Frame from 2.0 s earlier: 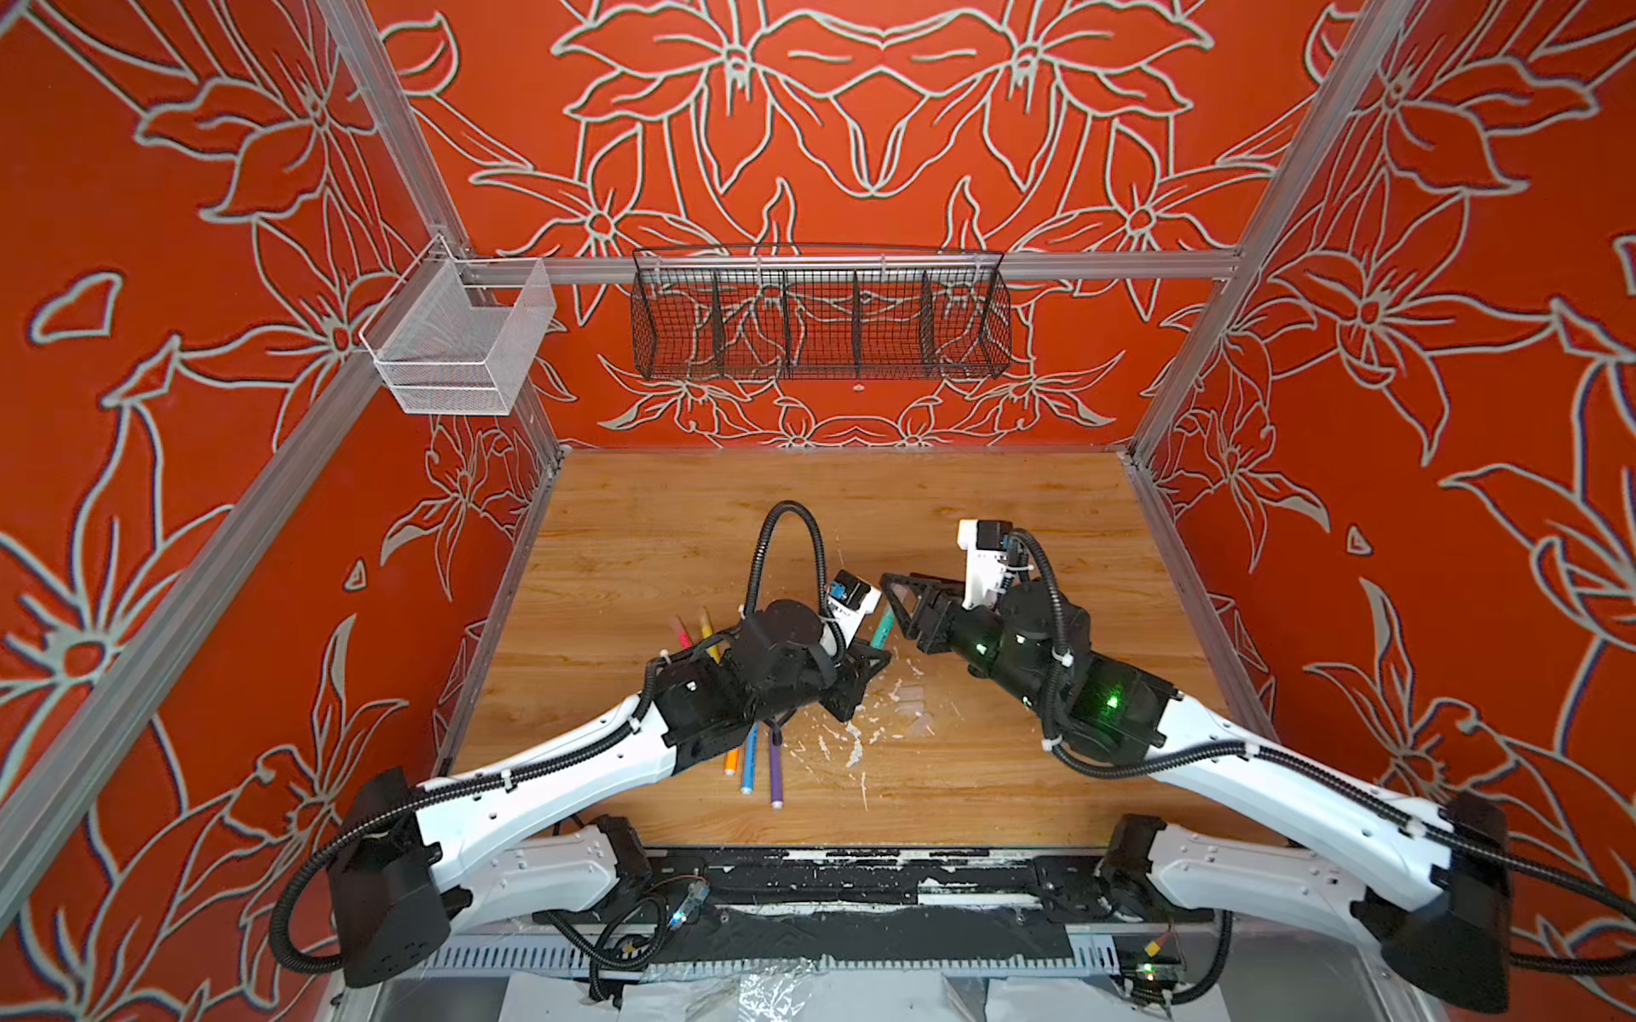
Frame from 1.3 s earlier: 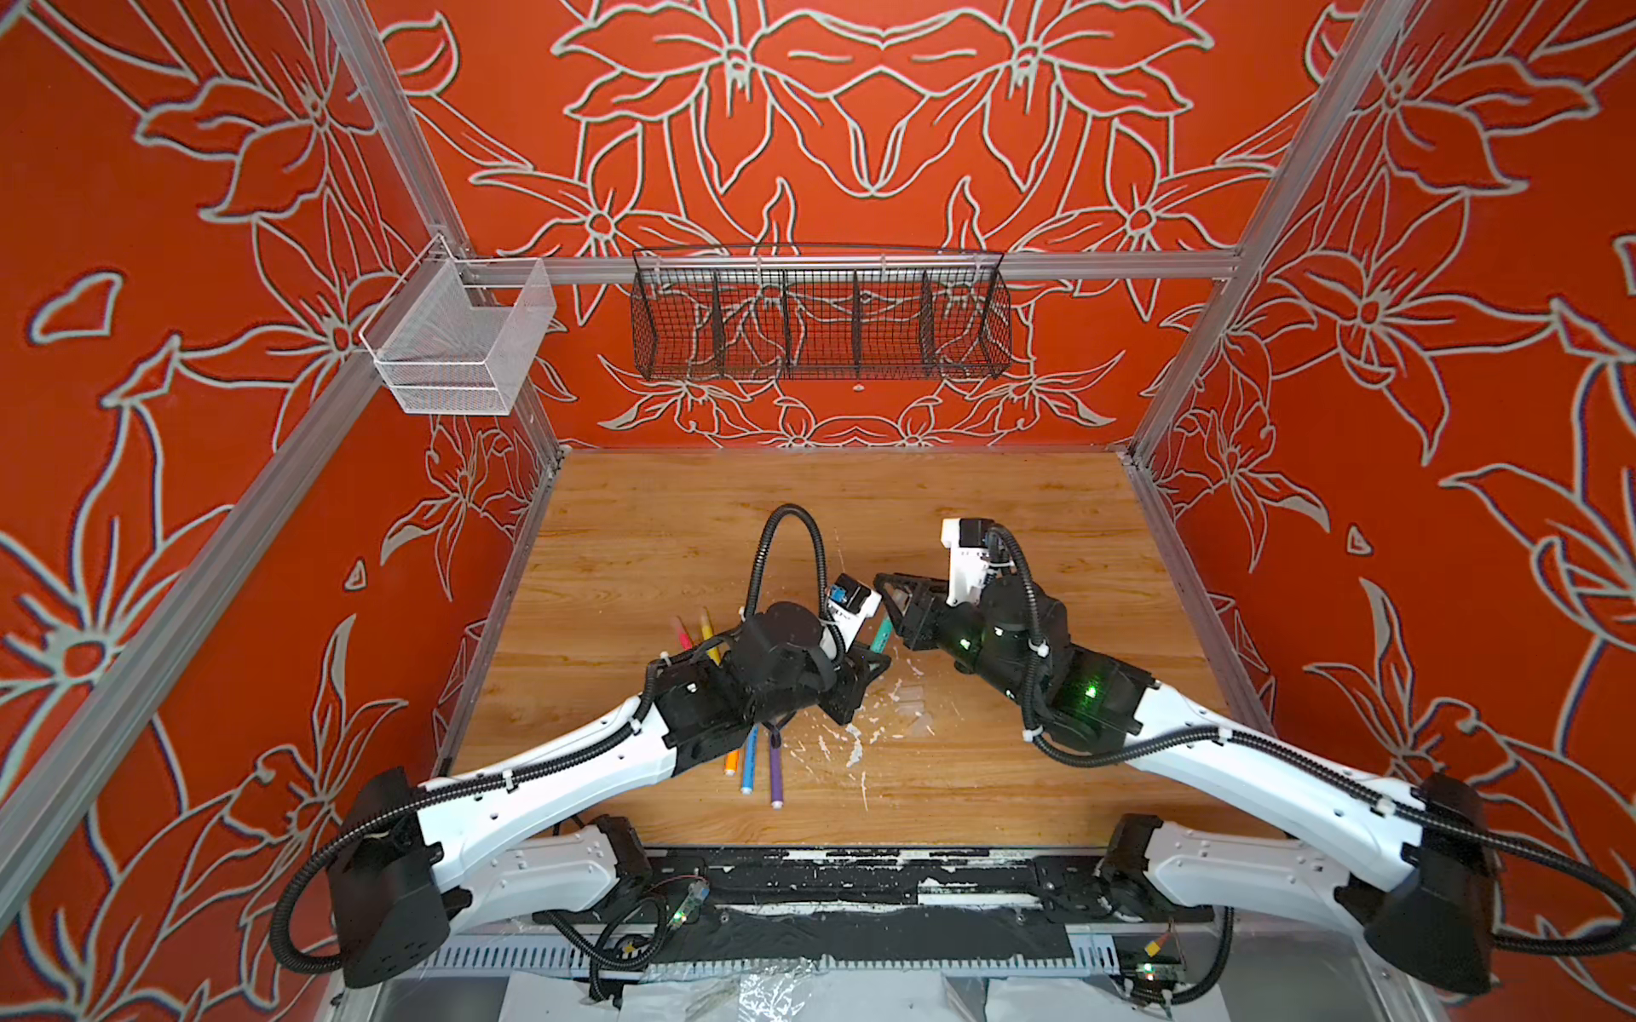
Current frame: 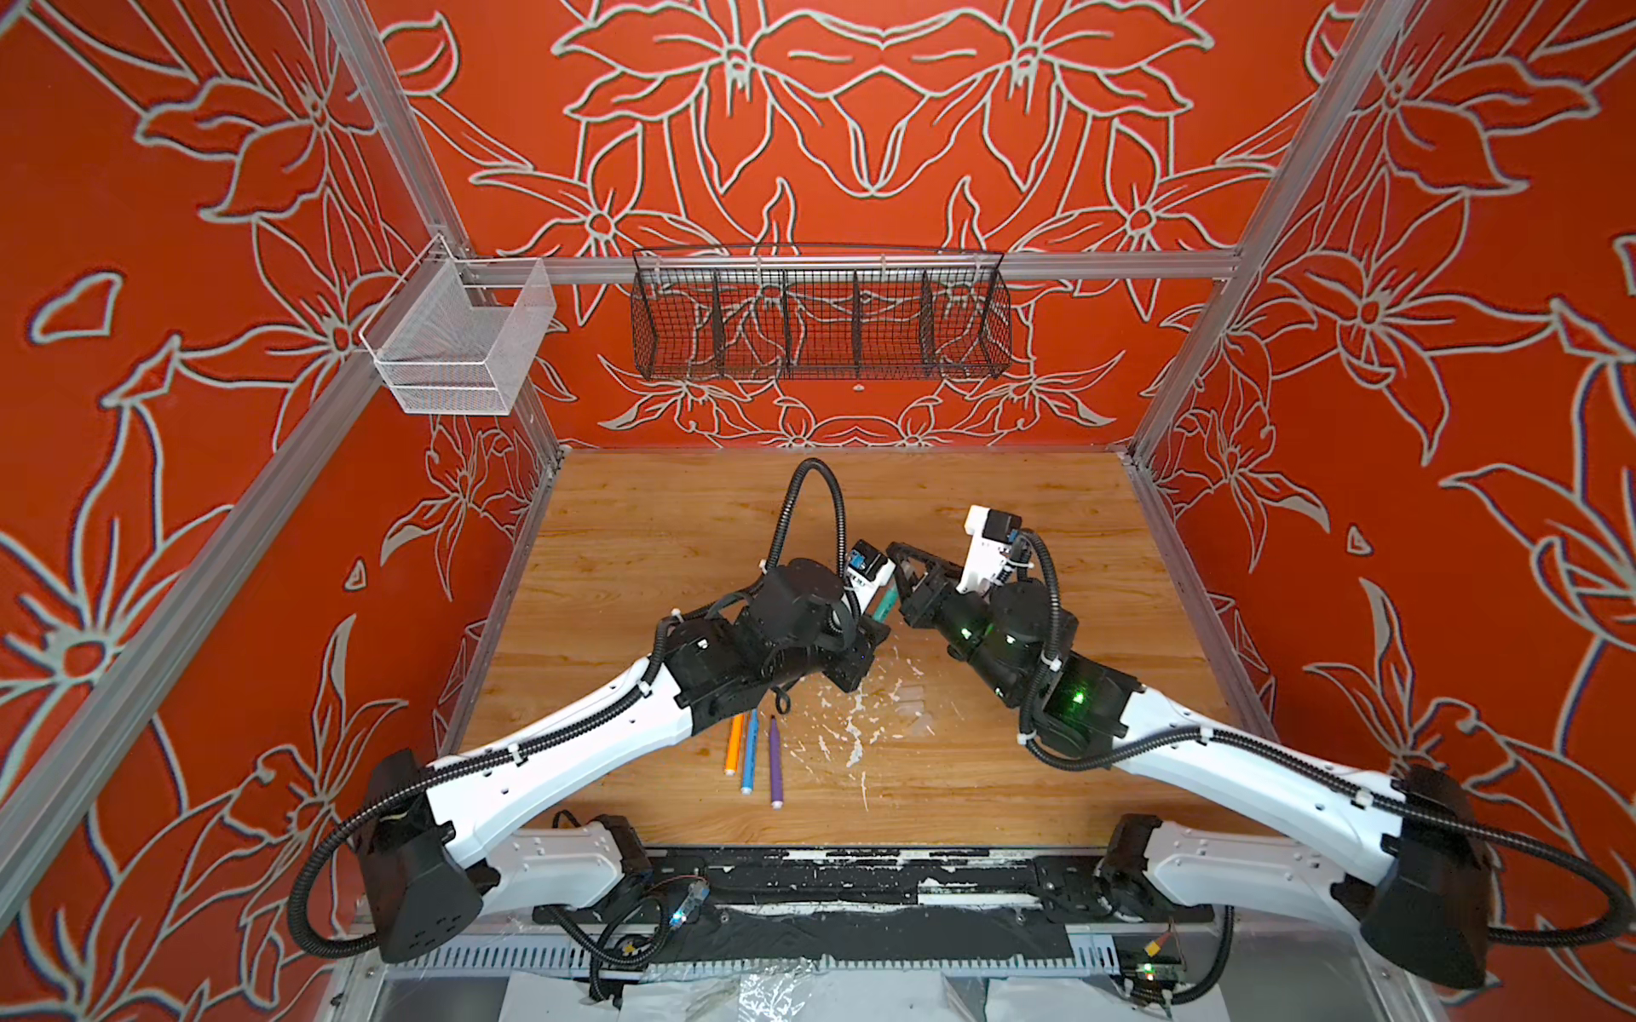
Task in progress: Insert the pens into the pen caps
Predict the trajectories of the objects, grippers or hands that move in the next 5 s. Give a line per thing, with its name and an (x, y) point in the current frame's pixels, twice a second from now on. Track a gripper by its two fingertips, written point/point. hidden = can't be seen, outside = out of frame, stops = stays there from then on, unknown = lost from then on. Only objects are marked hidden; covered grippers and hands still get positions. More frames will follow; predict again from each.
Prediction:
green pen: (882, 608) (879, 613) (882, 622) (878, 618) (836, 603) hidden hidden hidden hidden (739, 636) (736, 641)
clear pen cap: (897, 575) (897, 583) (900, 590) (894, 586) (845, 575) hidden hidden hidden hidden (739, 608) (736, 611)
left gripper: (864, 623)/(884, 634) (864, 629)/(884, 639) (865, 637)/(886, 648) (860, 635)/(881, 645) (822, 624)/(842, 631) (767, 652)/(785, 654) (746, 656)/(763, 656) (745, 649)/(764, 649) (734, 639)/(760, 639) (729, 657)/(764, 659) (774, 751)/(810, 751)
right gripper: (892, 549)/(900, 570) (892, 554)/(900, 577) (897, 566)/(903, 588) (899, 586)/(910, 599) (915, 615)/(956, 609) (951, 625)/(1002, 603) (951, 636)/(989, 599) (935, 638)/(975, 603) (970, 625)/(1028, 607) (1007, 611)/(1066, 611) (1033, 631)/(1094, 631)

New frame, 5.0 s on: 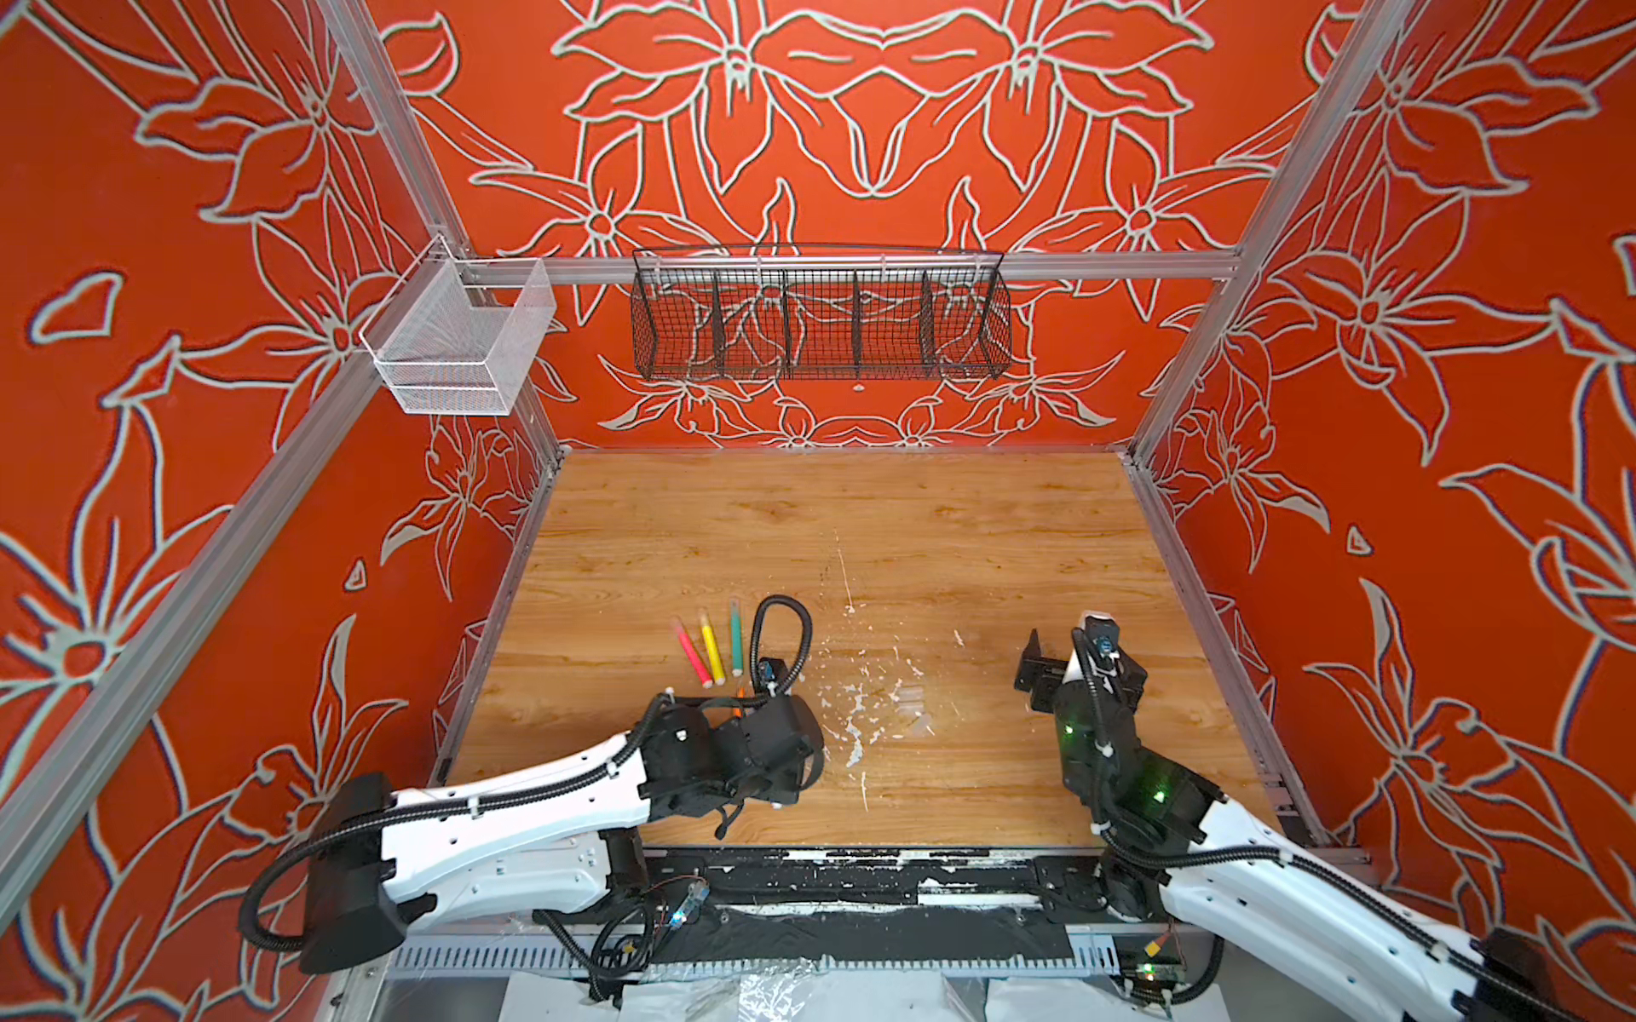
purple pen: hidden hidden hidden hidden hidden hidden hidden hidden (841, 576) (872, 600) (895, 614)
left gripper: (774, 751)/(810, 751) (767, 766)/(803, 766) (767, 766)/(801, 766) (768, 768)/(799, 768) (769, 767)/(794, 767) (770, 762)/(790, 762) (772, 759)/(790, 759) (799, 667)/(817, 668) (829, 598)/(847, 601) (855, 619)/(873, 625) (877, 634)/(893, 641)
right gripper: (1033, 631)/(1094, 631) (1012, 629)/(1086, 634) (1016, 627)/(1082, 629) (1015, 627)/(1078, 627) (1012, 629)/(1076, 629) (1012, 629)/(1076, 629) (1012, 629)/(1076, 629) (971, 630)/(1009, 633) (935, 619)/(950, 626) (917, 606)/(926, 616) (904, 616)/(912, 626)

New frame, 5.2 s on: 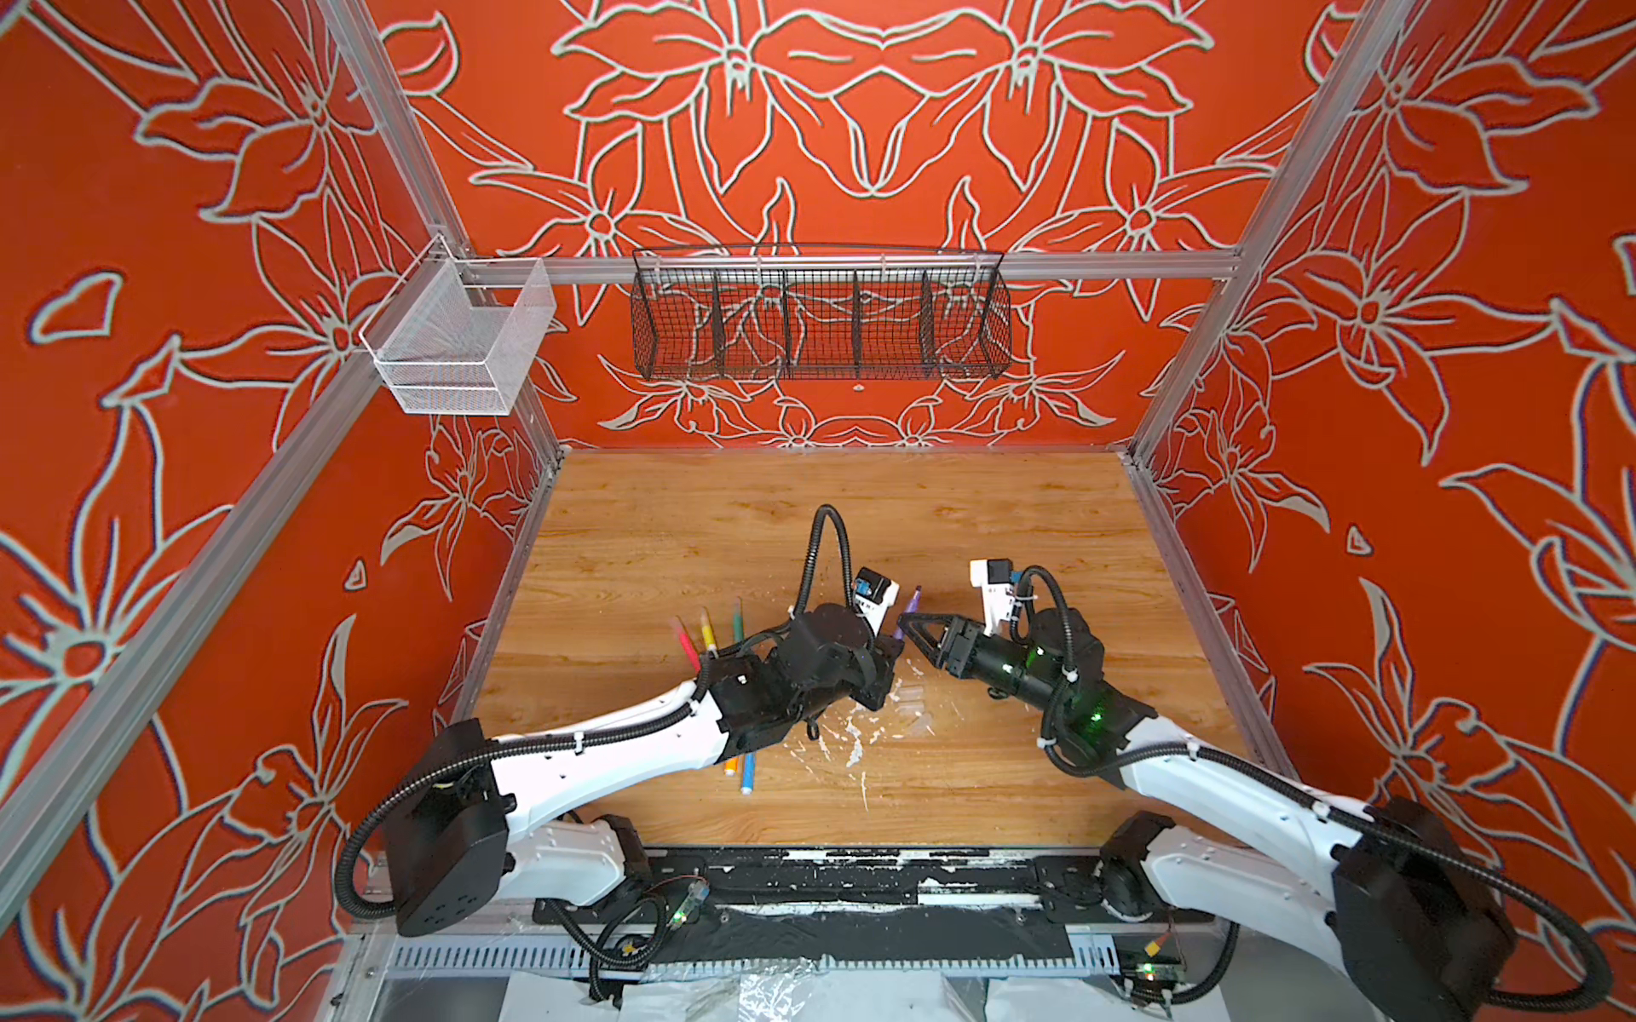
purple pen: (905, 618) (922, 618) (925, 623) (931, 633) (933, 636) (936, 638) (912, 626) (846, 594) (797, 582) stops
left gripper: (887, 639)/(902, 646) (901, 639)/(917, 646) (907, 641)/(923, 649) (913, 651)/(929, 658) (915, 654)/(931, 662) (918, 654)/(934, 662) (896, 643)/(912, 649) (835, 614)/(853, 617) (790, 606)/(808, 607) stops
right gripper: (900, 618)/(907, 629) (909, 618)/(917, 631) (917, 618)/(925, 633) (922, 619)/(929, 634) (925, 621)/(933, 636) (924, 623)/(931, 638) (920, 621)/(927, 635) (912, 614)/(919, 625) (904, 634)/(914, 646) (904, 657)/(915, 670) (886, 666)/(897, 678)

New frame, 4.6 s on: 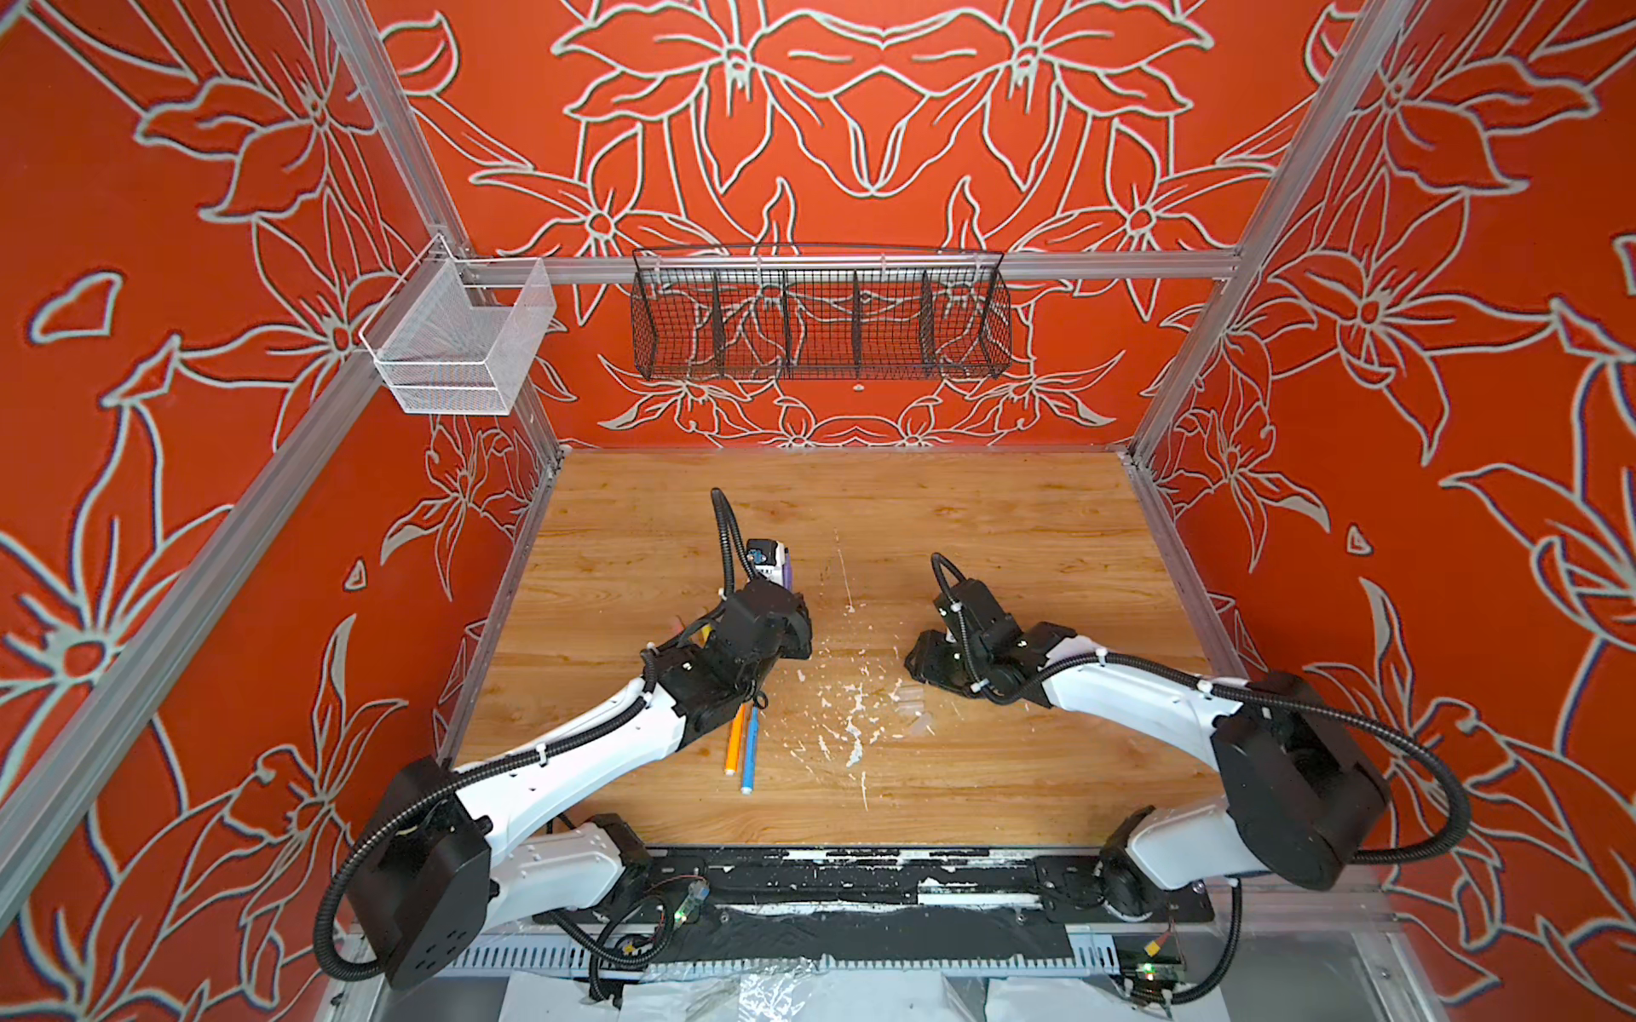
right gripper: (905, 662)/(915, 675) (881, 667)/(892, 679) (857, 671)/(870, 684) (848, 676)/(862, 687) (850, 681)/(866, 691) stops

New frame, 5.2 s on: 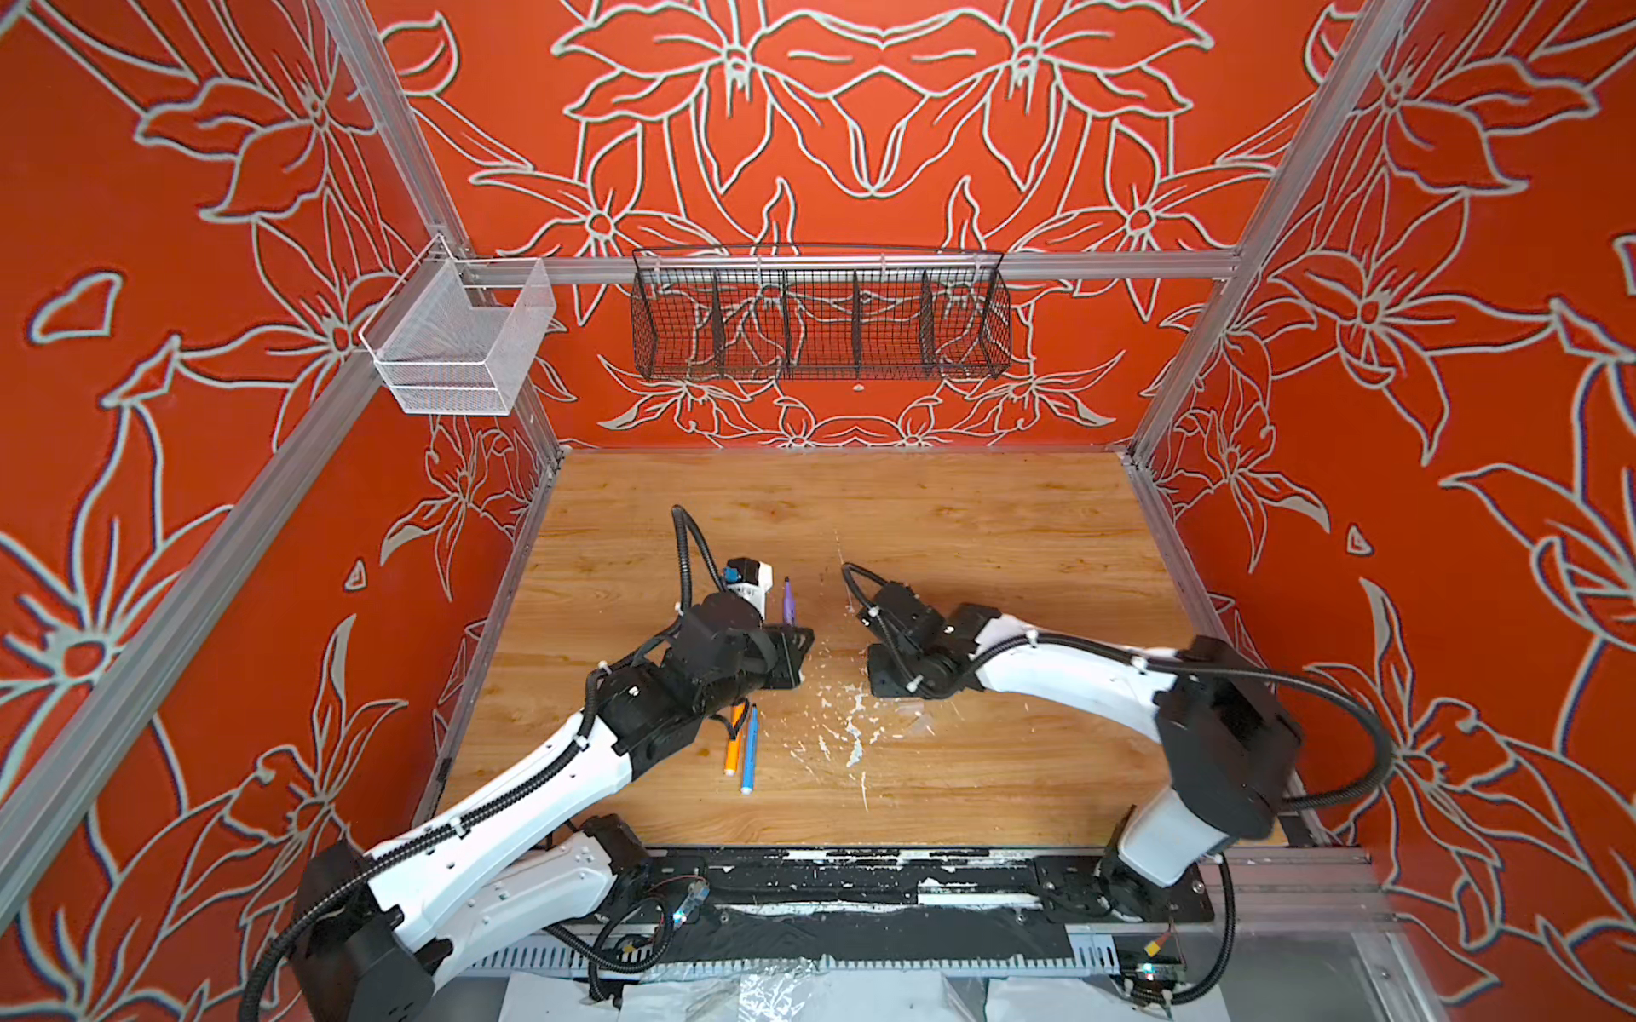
purple pen: (787, 611) (787, 669) (824, 674) (855, 678) (865, 679) (867, 675) (865, 673) stops
left gripper: (782, 634)/(808, 636) (777, 690)/(800, 695) (812, 693)/(837, 701) (842, 696)/(867, 705) (852, 697)/(878, 705) (854, 692)/(879, 703) (852, 689)/(876, 697) (851, 686)/(874, 695) stops
right gripper: (872, 685)/(882, 692) (928, 662)/(933, 672) (912, 629)/(917, 640) (897, 605)/(902, 615) (888, 604)/(893, 614) (879, 611)/(884, 621) (872, 620)/(877, 630) (872, 623)/(877, 634) (873, 623)/(878, 634) (872, 623)/(879, 628) (872, 621)/(883, 619)

